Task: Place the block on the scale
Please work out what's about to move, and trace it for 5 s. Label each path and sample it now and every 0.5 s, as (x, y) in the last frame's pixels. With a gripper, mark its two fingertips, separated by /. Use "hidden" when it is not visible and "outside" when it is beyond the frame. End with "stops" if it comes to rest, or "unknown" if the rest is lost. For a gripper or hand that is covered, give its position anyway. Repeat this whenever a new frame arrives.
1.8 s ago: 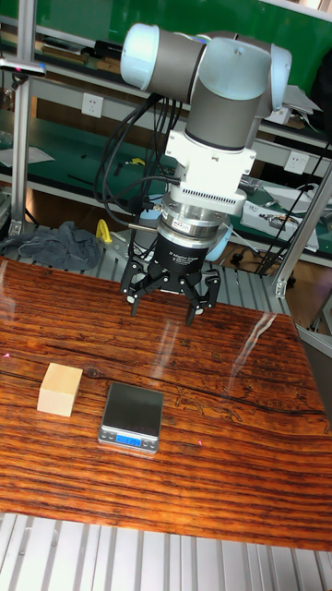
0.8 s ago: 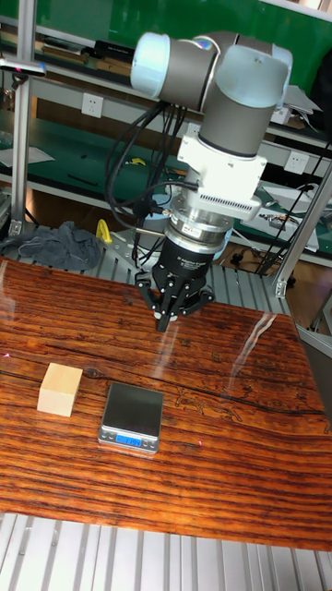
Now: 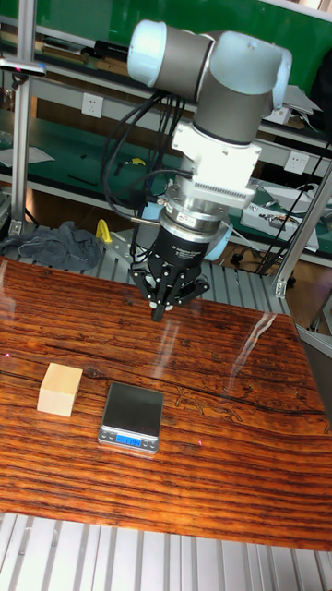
black two-finger gripper: (155, 320)/(159, 321) (140, 318)/(144, 319) (126, 317)/(135, 318) (116, 315)/(134, 317) (105, 313)/(133, 317) (91, 309)/(132, 316) (76, 304)/(130, 315) (67, 308)/(119, 318) (55, 314)/(106, 323) (44, 320)/(92, 327) (46, 330)/(92, 335)

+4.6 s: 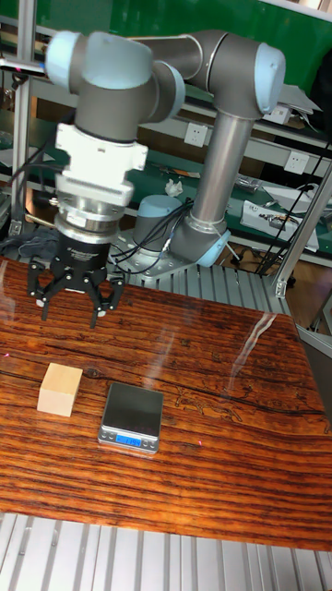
black two-finger gripper: (44, 320)/(92, 327) (46, 332)/(92, 338) (48, 345)/(92, 348) (47, 353)/(90, 355) (38, 359)/(82, 361) (37, 365)/(81, 369) (44, 377)/(86, 382) (44, 380)/(85, 386) (40, 377)/(81, 385) (39, 374)/(78, 382) (38, 370)/(77, 380)

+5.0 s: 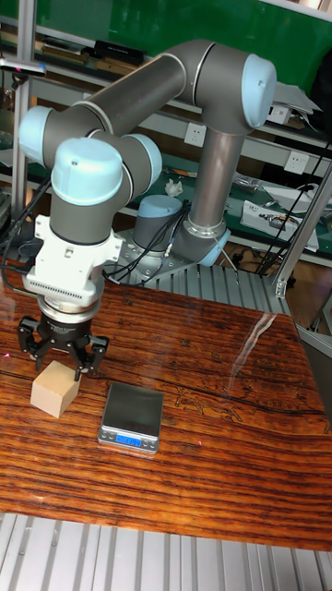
wooden block: (56, 389) (56, 389) (56, 389) (57, 390) (59, 391) (60, 392) (60, 392) (60, 392) (60, 393) (60, 395) (64, 396)
black two-finger gripper: (38, 370)/(77, 380) (37, 371)/(74, 382) (36, 372)/(71, 384) (37, 373)/(72, 386) (40, 376)/(74, 388) (40, 379)/(77, 391) (38, 382)/(80, 395) (36, 385)/(82, 398) (36, 389)/(83, 401) (39, 394)/(81, 405) (44, 398)/(84, 405)

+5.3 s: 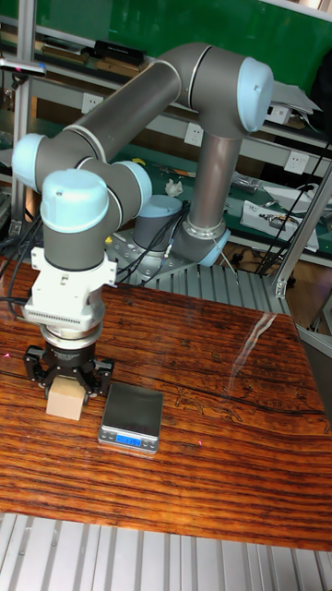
wooden block: (66, 396) (80, 395) (96, 394) (111, 394) (123, 396) (127, 399) (131, 404) (135, 409) stops
black two-finger gripper: (47, 398)/(86, 405) (61, 397)/(100, 404) (76, 396)/(115, 403) (92, 395)/(130, 403) (103, 396)/(142, 404) (108, 399)/(146, 408) (112, 403)/(150, 412) (115, 407)/(153, 416) (118, 406)/(156, 415) (117, 405)/(158, 414) (112, 404)/(158, 414)

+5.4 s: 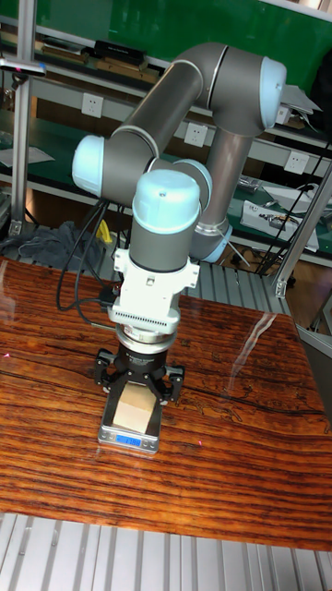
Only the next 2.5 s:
black two-finger gripper: (108, 404)/(158, 414) (108, 399)/(143, 406) (107, 396)/(129, 400) (106, 396)/(121, 398) (104, 395)/(118, 398) (103, 395)/(117, 397)

